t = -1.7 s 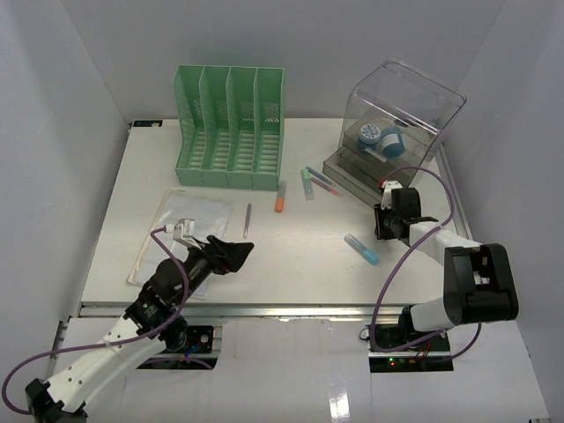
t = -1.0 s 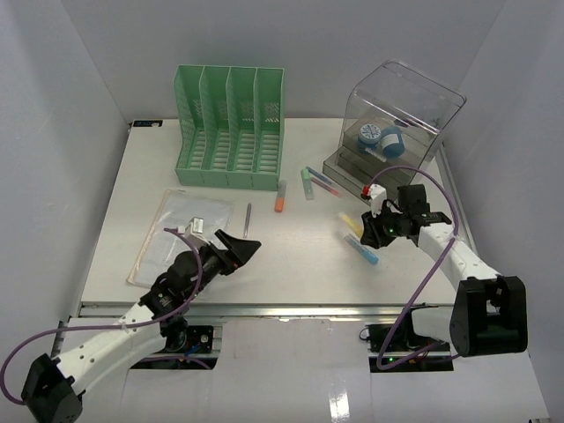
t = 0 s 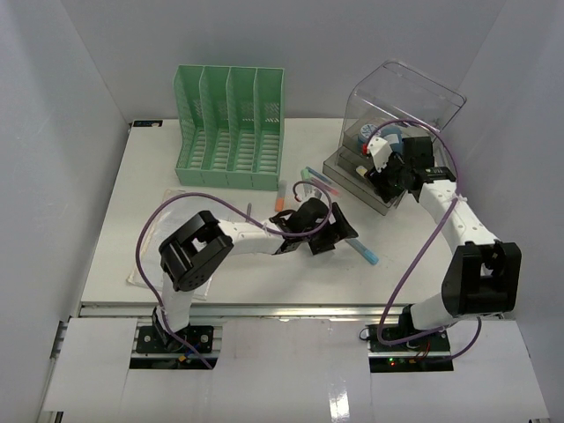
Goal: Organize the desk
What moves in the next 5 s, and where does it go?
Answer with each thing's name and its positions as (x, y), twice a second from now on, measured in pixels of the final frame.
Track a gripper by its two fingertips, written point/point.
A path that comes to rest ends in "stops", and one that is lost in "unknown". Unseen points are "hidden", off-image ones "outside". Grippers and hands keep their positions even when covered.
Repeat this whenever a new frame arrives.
blue highlighter: (361, 249) (361, 249) (361, 249) (361, 249) (361, 249) (361, 249) (361, 249) (361, 249) (359, 250) (361, 219) (364, 172)
robot's left gripper: (335, 246)/(356, 235) (347, 251)/(370, 238) (316, 254)/(341, 245) (280, 247)/(304, 245) (267, 252)/(289, 251) (264, 255)/(287, 253) (262, 258)/(284, 256) (262, 257)/(284, 255) (261, 257)/(282, 255) (262, 258)/(284, 256) (268, 259)/(290, 258)
robot's right gripper: (376, 192)/(388, 179) (379, 207)/(398, 189) (375, 237)/(388, 215) (362, 259)/(374, 236) (355, 262)/(371, 242) (353, 261)/(370, 242) (352, 261)/(369, 242) (352, 262)/(370, 242) (356, 254)/(363, 246) (356, 247)/(360, 242) (364, 175)/(369, 170)

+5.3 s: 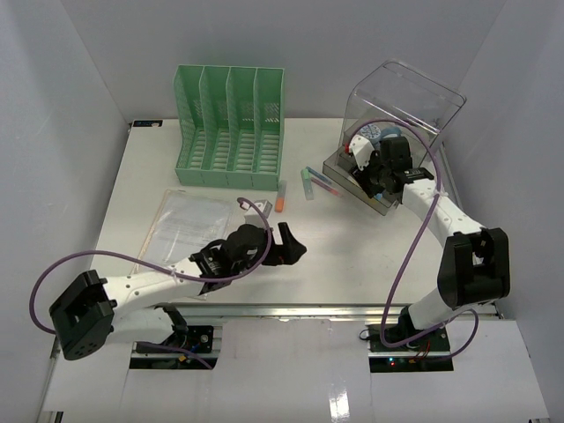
green highlighter: (308, 184) hidden hidden hidden hidden hidden (331, 167) (352, 174) (363, 174) stops
robot's left gripper: (281, 247)/(305, 247) (303, 217)/(321, 214) (307, 193)/(325, 191) (299, 193)/(316, 193) (299, 191)/(309, 191) (296, 200)/(302, 200) (330, 179)/(336, 176) (356, 176)/(364, 170) (339, 184)/(354, 180) (272, 211)/(292, 213) (274, 197)/(293, 201)
robot's right gripper: (363, 186)/(372, 177) (364, 196)/(380, 177) (370, 222)/(383, 205) (372, 221)/(385, 205) (373, 221)/(386, 205) (374, 222)/(386, 206) (376, 222)/(388, 206) (382, 220)/(396, 205) (382, 224)/(394, 209) stops

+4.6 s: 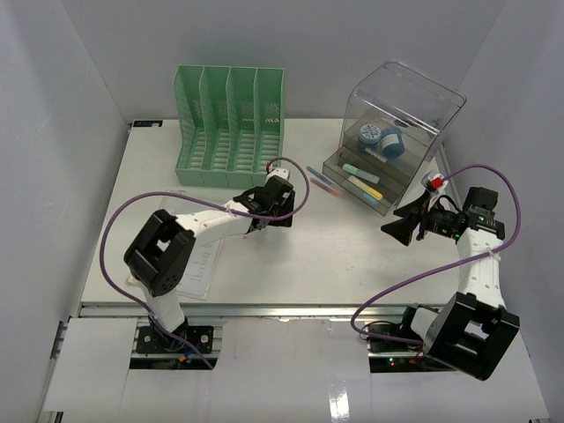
yellow highlighter: (365, 187) (365, 187) (365, 187) (365, 187) (365, 187) (365, 187) (365, 187) hidden hidden hidden (393, 167)
blue highlighter: (361, 191) (361, 191) (361, 191) (361, 191) (361, 191) (361, 191) (361, 191) hidden hidden hidden (384, 172)
orange highlighter: hidden hidden (280, 196) (310, 191) (343, 174) (363, 167) (369, 168) hidden (393, 154) hidden (396, 152)
clear organizer drawer: (363, 179) (363, 179) (363, 179) (363, 179) (363, 179) (363, 179) (363, 179) (363, 179) (375, 168) (380, 163) (381, 163)
robot's left gripper: (268, 214)/(287, 217) (275, 195)/(294, 200) (277, 200)/(285, 202) (302, 209)/(309, 210) (351, 162)/(355, 159) (350, 173)/(366, 159) (312, 186)/(331, 178) (247, 233)/(264, 234) (242, 256)/(260, 255) (271, 250)/(288, 247) (342, 208)/(353, 205)
robot's right gripper: (381, 226)/(393, 211) (381, 226)/(393, 212) (381, 226)/(393, 212) (381, 226)/(393, 212) (382, 226)/(394, 211) (383, 225)/(396, 211) (358, 231)/(366, 210) (345, 212)/(351, 201) (356, 194)/(372, 174) (358, 194)/(375, 172) (384, 196)/(404, 176)

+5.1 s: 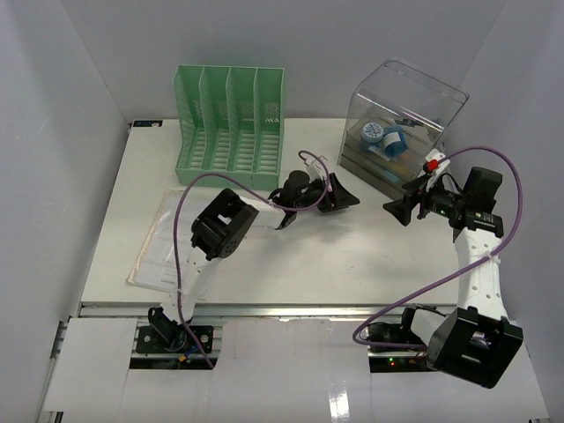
clear organizer drawer: (379, 171) (379, 171) (379, 171) (379, 171) (371, 178) stops
robot's left gripper: (349, 204)/(359, 201) (364, 183)/(371, 178) (365, 176)/(370, 171) (368, 172)/(369, 171) (360, 182)/(360, 182) (349, 195)/(356, 188) (332, 183)/(343, 182) (241, 228)/(260, 230) (220, 247)/(241, 247) (217, 249)/(238, 247) (216, 251)/(237, 248)
robot's right gripper: (383, 204)/(401, 185) (384, 208)/(399, 190) (385, 208)/(400, 190) (384, 209)/(399, 191) (385, 211)/(399, 194) (383, 213)/(398, 195) (374, 207)/(389, 187) (314, 195)/(327, 175) (300, 175)/(317, 161) (307, 176)/(320, 166) (311, 173)/(313, 172)

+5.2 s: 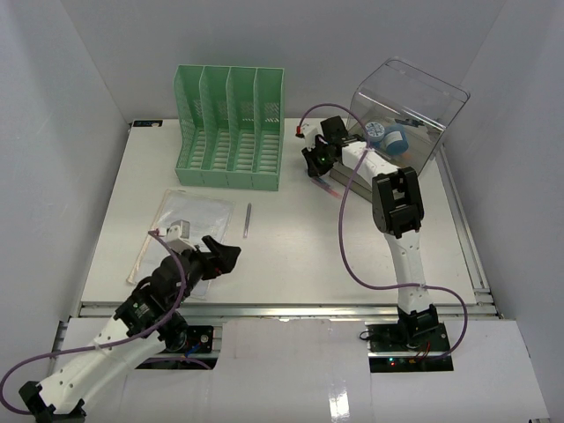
thin blue pen: (320, 177) (339, 168) (366, 182) (375, 185) hidden hidden hidden hidden hidden hidden hidden
thin pink pen: (325, 187) (318, 197) (310, 204) (303, 209) stops
thin purple pen: (247, 220) (247, 220) (247, 220) (246, 219) (243, 217) (240, 217) (242, 217) (241, 218) (255, 217) (306, 196) (357, 168)
robot's left gripper: (217, 253)/(239, 248) (226, 251)/(252, 248) (229, 246)/(254, 245) (234, 221)/(253, 221) (247, 217)/(254, 218) (249, 213)/(261, 215) (235, 212)/(247, 213) (239, 212)/(246, 213) (259, 215)/(259, 215) (326, 176)/(326, 175) (354, 160)/(355, 160)
robot's right gripper: (309, 175)/(311, 173) (321, 160)/(322, 158) (357, 175)/(364, 168) (346, 193)/(357, 176) (344, 220)/(351, 203) (344, 221)/(350, 203) (343, 223)/(350, 206) (343, 223)/(349, 206) (347, 221)/(354, 204) (373, 201)/(386, 186) (385, 198)/(401, 185)

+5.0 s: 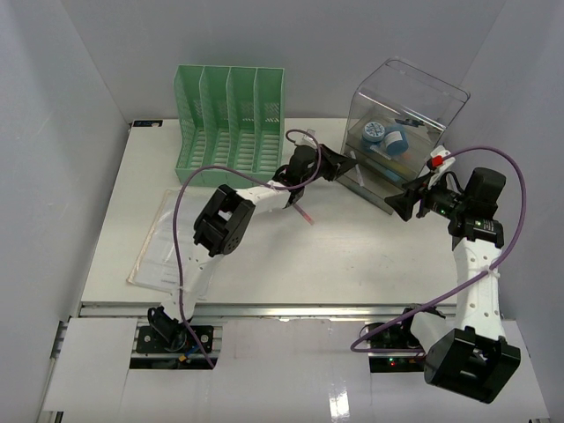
thin pink pen: (301, 211) (301, 211) (301, 211) (301, 211) (301, 211) (305, 209) (311, 205) (341, 193) (371, 183) hidden hidden
clear organizer drawer: (369, 180) (369, 180) (369, 180) (369, 180) (369, 180) (369, 180) (369, 180) (369, 180) (369, 180) (374, 176) (379, 172)
robot's left gripper: (355, 161)/(355, 161) (347, 160)/(350, 156) (348, 166)/(354, 158) (284, 171)/(303, 170) (216, 218)/(240, 226) (208, 224)/(233, 231) stops
robot's right gripper: (385, 198)/(401, 184) (386, 198)/(402, 185) (382, 206)/(396, 192) (344, 220)/(356, 200) (297, 215)/(312, 199) (301, 211)/(308, 205) (308, 209)/(309, 209) (350, 167)/(352, 166) (359, 181)/(372, 165) (344, 201)/(345, 199) (364, 191)/(375, 179)

